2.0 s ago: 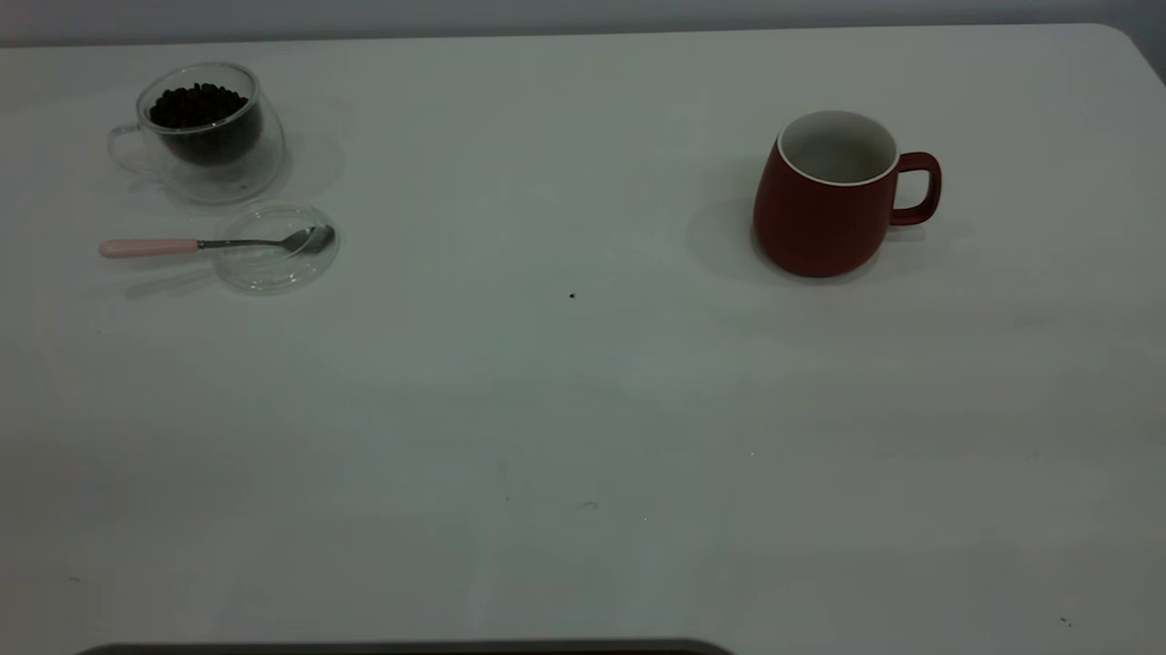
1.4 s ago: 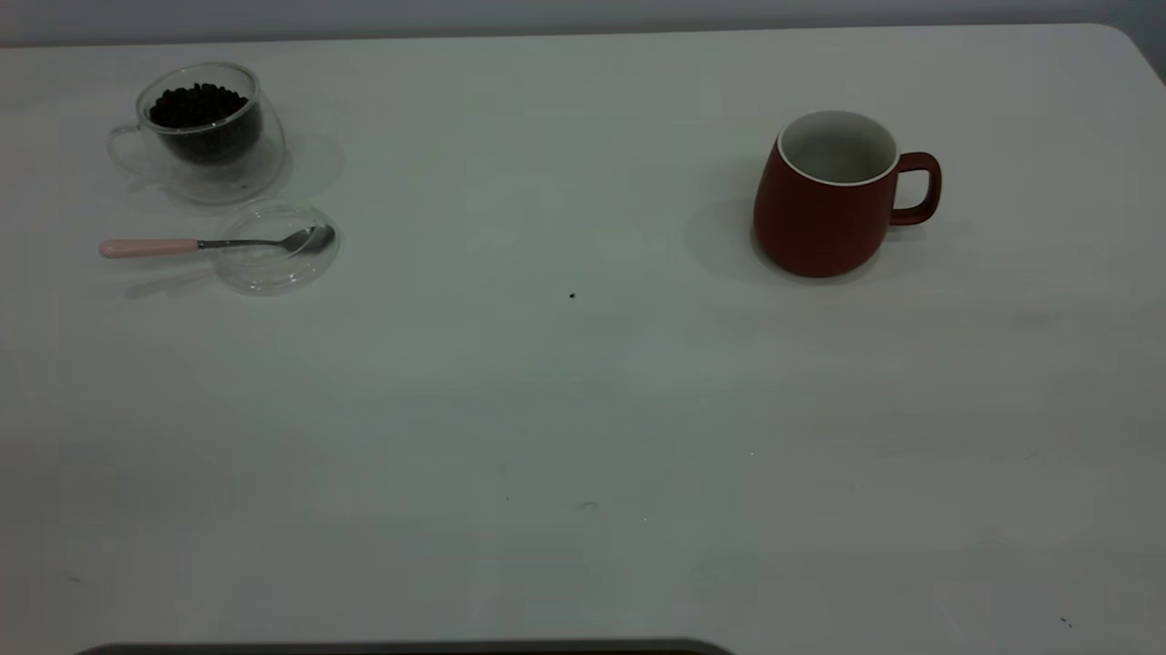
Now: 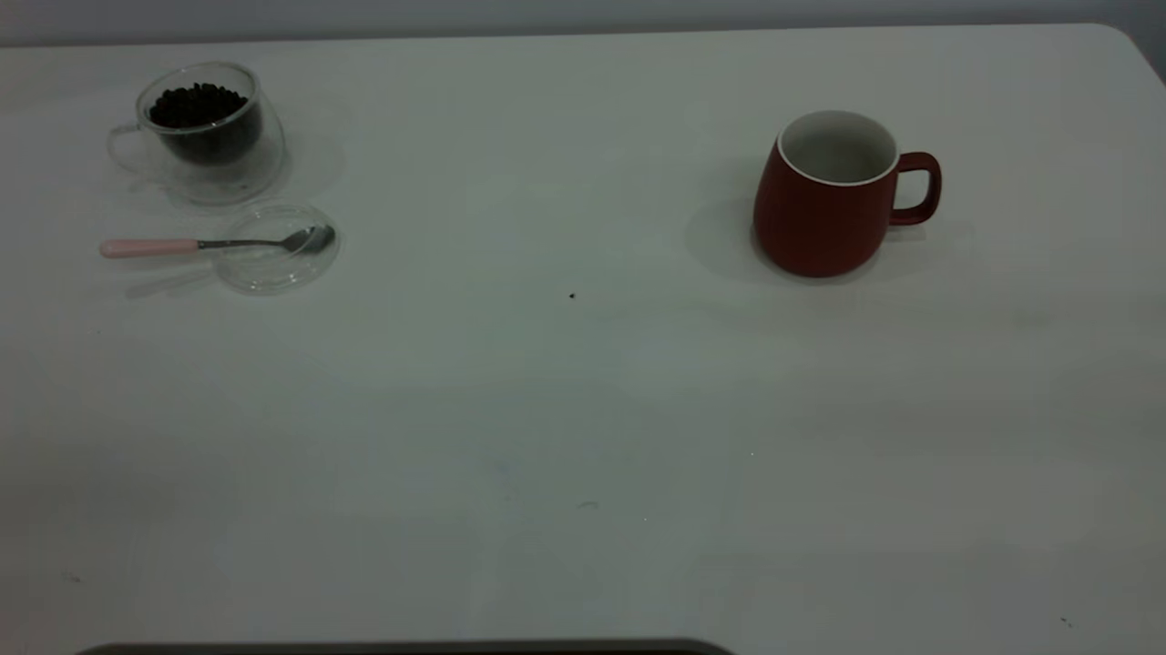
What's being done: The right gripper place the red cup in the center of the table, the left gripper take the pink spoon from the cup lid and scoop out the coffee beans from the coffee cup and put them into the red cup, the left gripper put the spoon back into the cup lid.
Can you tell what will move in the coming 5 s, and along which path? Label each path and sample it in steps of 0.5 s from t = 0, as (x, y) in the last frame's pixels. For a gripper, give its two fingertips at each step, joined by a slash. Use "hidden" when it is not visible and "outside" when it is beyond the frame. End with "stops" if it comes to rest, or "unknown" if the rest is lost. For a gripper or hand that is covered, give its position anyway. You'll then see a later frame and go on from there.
red cup: (836, 193) (836, 193) (836, 193) (836, 193) (802, 196) (694, 206) (587, 196) (561, 193) stops
robot's right gripper: outside outside (1127, 28)/outside (1000, 156)/(1007, 94) (904, 218)/(914, 165) (761, 247)/(768, 189) (613, 220)/(630, 164) (638, 134)/(676, 87) outside outside outside

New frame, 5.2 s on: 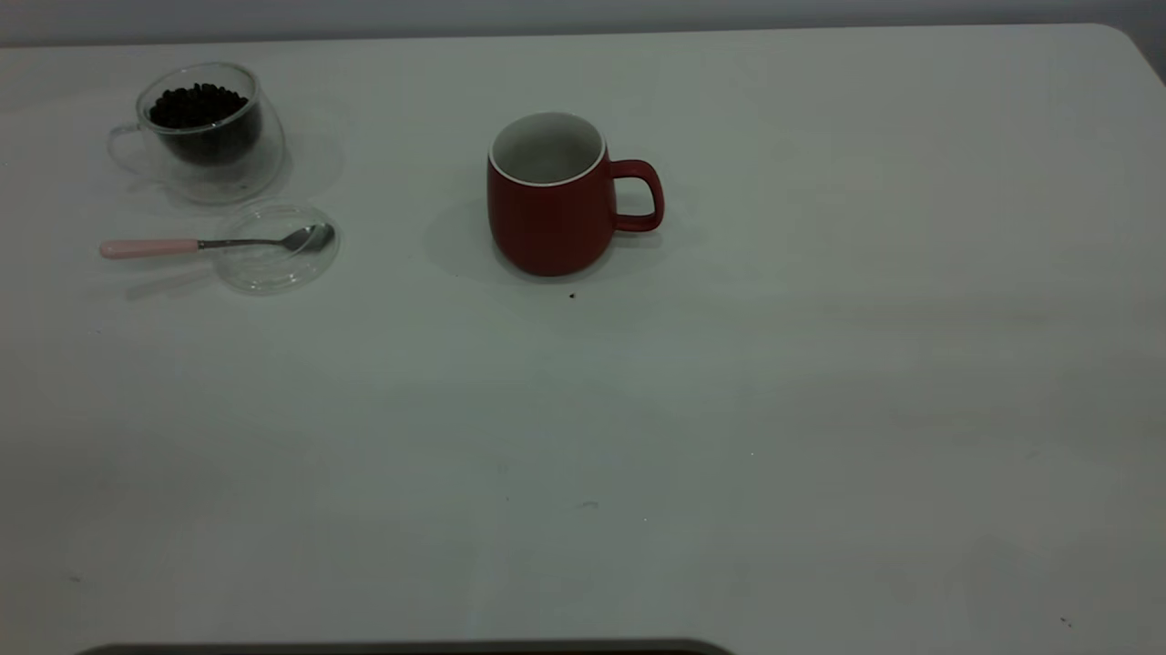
robot's left gripper: outside outside outside outside outside outside outside outside outside outside outside/(10, 239)

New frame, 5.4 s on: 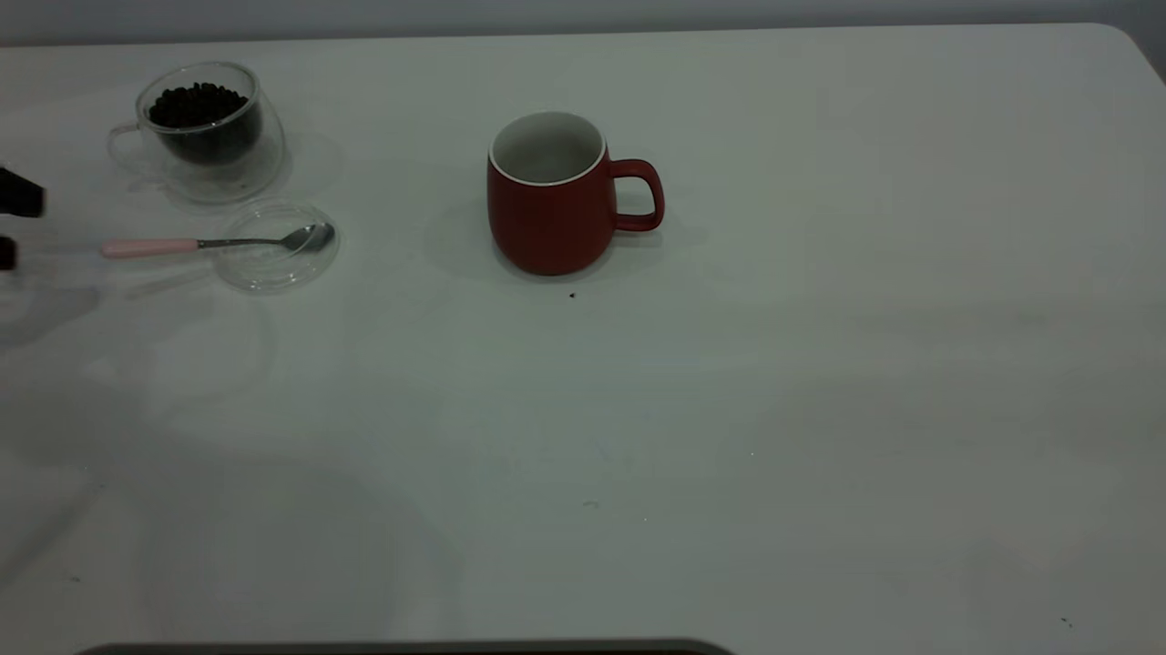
pink-handled spoon: (215, 244) (215, 244) (215, 244) (213, 237) (191, 189) (160, 121) (122, 58) (29, 63) (92, 106) (107, 114) (109, 112)
robot's left gripper: (39, 278)/(66, 227) (127, 297)/(156, 250) (156, 302)/(182, 255) (166, 290)/(178, 266) (158, 277)/(163, 265) (113, 204)/(117, 192) (39, 79)/(42, 67) outside (47, 149)/(51, 136) (57, 152)/(59, 138) (70, 166)/(73, 151)

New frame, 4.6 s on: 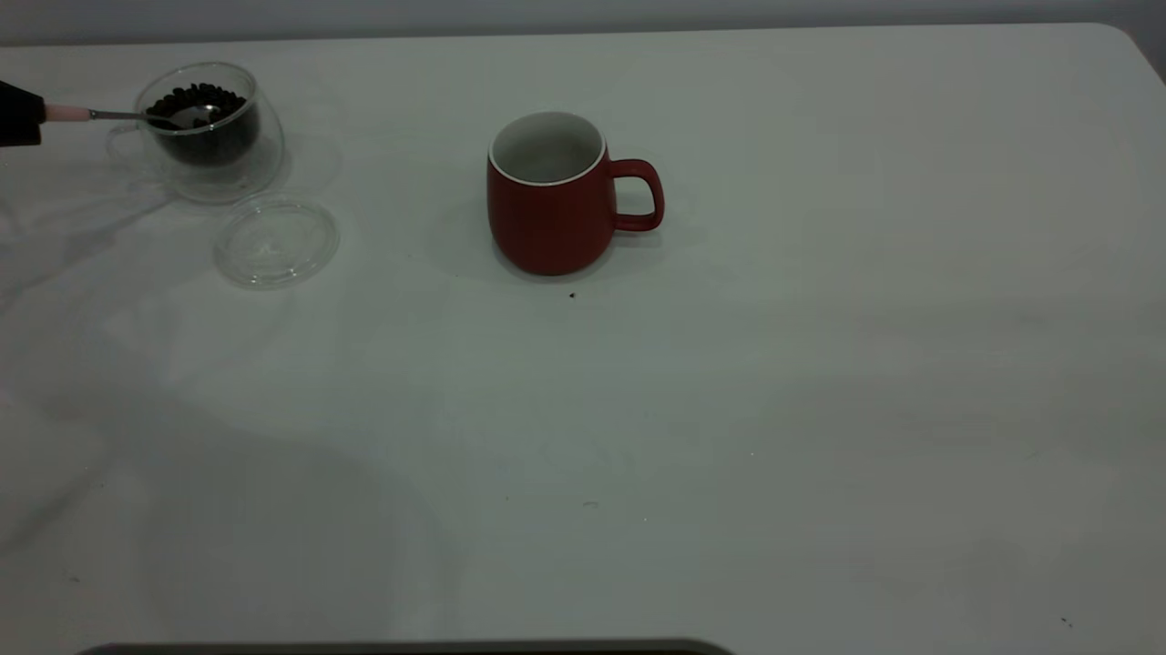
pink-handled spoon: (108, 115) (109, 112) (110, 109) (108, 106) (100, 104) (100, 88) (131, 53) (313, 61) (417, 76) (438, 81) (440, 86)
robot's left gripper: (57, 153)/(59, 139) (71, 167)/(74, 152) (74, 155)/(75, 139) (45, 152)/(45, 135) (38, 150)/(38, 133) (40, 134)/(38, 118) (86, 100)/(85, 83) (263, 98)/(265, 82) (364, 109)/(367, 94) (378, 115)/(381, 101) (387, 118)/(391, 108)

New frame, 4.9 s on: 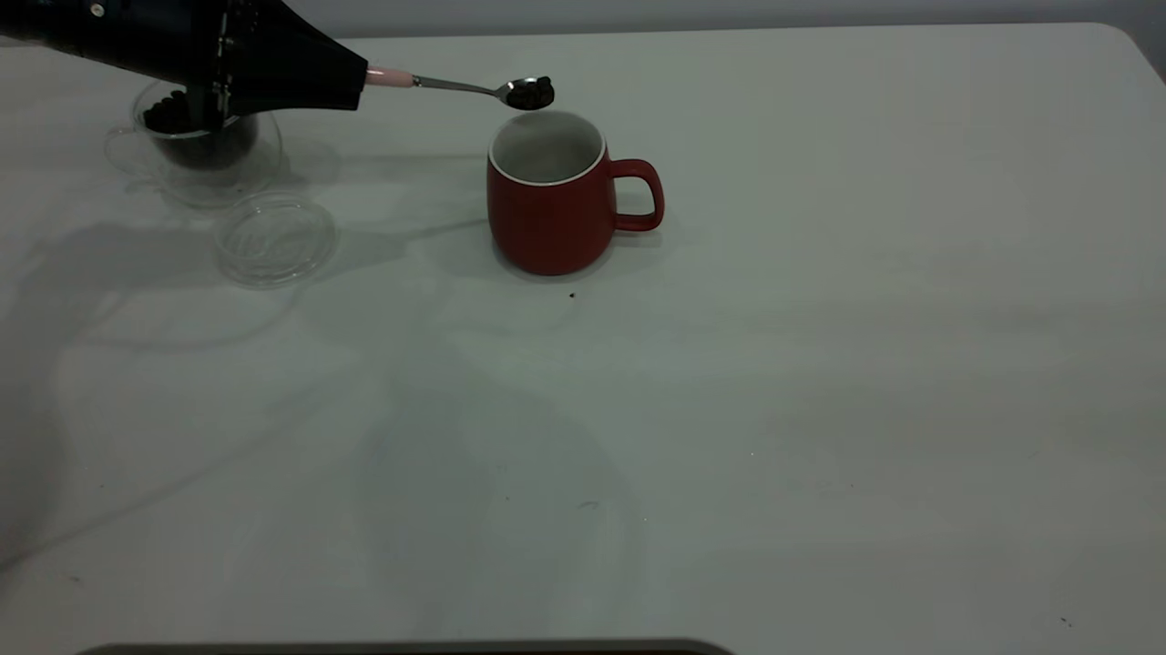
pink-handled spoon: (435, 84) (453, 93) (454, 87) (389, 30) (140, 71) (146, 205) (178, 224) (200, 224) (208, 230) (217, 237) (217, 237)
robot's left gripper: (381, 116)/(385, 105) (403, 123)/(407, 117) (402, 132)/(406, 127) outside (49, 91)/(51, 78) (81, 237)/(84, 225) (130, 263)/(134, 253) (147, 260)/(152, 248) (139, 275)/(154, 244) (101, 262)/(121, 218) outside

